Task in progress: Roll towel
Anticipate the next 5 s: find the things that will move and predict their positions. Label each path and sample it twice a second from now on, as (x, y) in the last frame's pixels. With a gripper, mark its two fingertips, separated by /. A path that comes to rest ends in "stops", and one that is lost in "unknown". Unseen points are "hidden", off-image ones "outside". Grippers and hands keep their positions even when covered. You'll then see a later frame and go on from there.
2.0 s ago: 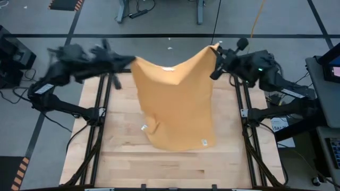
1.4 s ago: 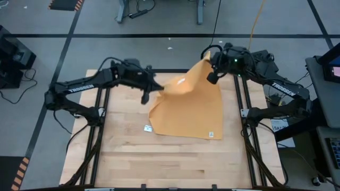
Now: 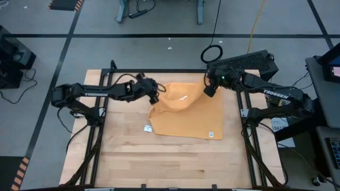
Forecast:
robot's left gripper: (154, 80)/(158, 86) (147, 104)/(151, 111) (144, 113)/(149, 119) (150, 115)/(152, 117) (150, 120)/(150, 120) (142, 116)/(144, 119) (140, 121)/(143, 126) (142, 129)/(144, 134) (138, 133)/(141, 138) (143, 133)/(146, 141) (147, 135)/(148, 138)
robot's right gripper: (206, 76)/(206, 76) (209, 66)/(209, 66) stops

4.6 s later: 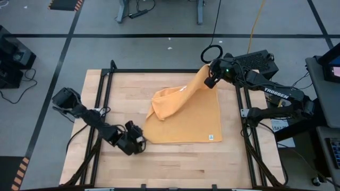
robot's left gripper: (143, 131)/(147, 141) (146, 137)/(146, 137) (140, 134)/(143, 141) (143, 133)/(145, 138) (146, 141)/(146, 141) (140, 149)/(140, 150) (137, 143)/(138, 148) (138, 103)/(142, 109) (150, 98)/(153, 104) (147, 101)/(154, 105) (151, 102)/(158, 106)

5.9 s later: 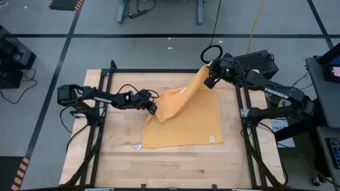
orange towel: (185, 112) (184, 111) (183, 107) (182, 104) (181, 103) (181, 108) (181, 113) (182, 115) (182, 117) stops
robot's left gripper: (154, 103)/(155, 104) (155, 94)/(155, 94) (144, 66)/(144, 66) (142, 59)/(143, 60) (143, 71)/(143, 71) (144, 83)/(144, 83) (147, 91)/(147, 91) (148, 101)/(148, 101) (148, 104)/(148, 105) (149, 108)/(149, 108) (148, 110)/(148, 111)
robot's right gripper: (207, 66)/(207, 66) (206, 65)/(206, 65) (205, 53)/(205, 53) (206, 51)/(206, 51) (208, 62)/(208, 62) (209, 75)/(209, 75) (213, 84)/(213, 84) (213, 93)/(213, 93) (217, 99)/(217, 99) (220, 100)/(220, 100) (220, 103)/(220, 103)

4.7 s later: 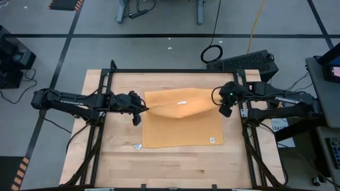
orange towel: (183, 118) (183, 118) (183, 118) (184, 119) (185, 120) (186, 121) (187, 122) (187, 122) (188, 123) stops
robot's left gripper: (149, 108)/(149, 109) (147, 111)/(147, 111) (147, 109)/(147, 109) (147, 107)/(147, 107) (147, 107)/(147, 107) (147, 116)/(147, 116) (147, 116)/(147, 118) (151, 115)/(154, 120) (153, 120)/(158, 126) (158, 125)/(158, 126) (160, 123)/(160, 123)
robot's right gripper: (220, 101)/(220, 101) (221, 105)/(221, 105) (221, 104)/(221, 104) (224, 105)/(224, 105) (226, 110)/(226, 110) (225, 112)/(225, 112) (221, 112)/(221, 112) (220, 112)/(220, 112) (220, 112)/(220, 112) (220, 111)/(220, 111) (216, 107)/(216, 107)

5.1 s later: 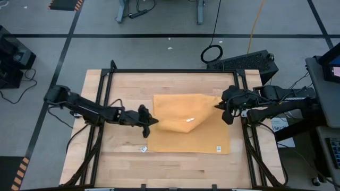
robot's left gripper: (158, 121)/(158, 121) (147, 117)/(147, 117) (147, 130)/(147, 130) (148, 139)/(148, 139) (152, 142)/(152, 142) (150, 141)/(150, 141) (151, 134)/(151, 134) (148, 130)/(148, 131) (147, 138)/(147, 138) (148, 139)/(148, 139) (147, 143)/(147, 143)
robot's right gripper: (215, 106)/(215, 106) (213, 111)/(213, 111) (214, 116)/(214, 116) (213, 117)/(213, 117) (217, 114)/(217, 114) (220, 113)/(220, 113) (219, 113)/(219, 113) (219, 113)/(219, 113) (219, 113)/(219, 113) (217, 115)/(217, 115) (214, 116)/(214, 116)

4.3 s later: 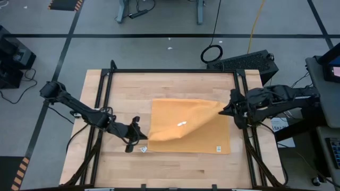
robot's left gripper: (148, 139)/(148, 139) (147, 142)/(147, 143) (149, 144)/(148, 145) (147, 147)/(146, 149) (148, 140)/(148, 142) (146, 139)/(148, 147) (149, 139)/(152, 145) (153, 119)/(153, 119) (141, 82)/(141, 83) (148, 100)/(148, 101) (148, 113)/(148, 113)
robot's right gripper: (218, 113)/(218, 113) (215, 116)/(215, 116) (214, 117)/(214, 117) (214, 117)/(214, 117) (214, 117)/(214, 117) (214, 117)/(214, 117) (214, 117)/(214, 117) (214, 106)/(214, 106) (221, 90)/(221, 90) (221, 100)/(221, 100) (221, 103)/(221, 103)

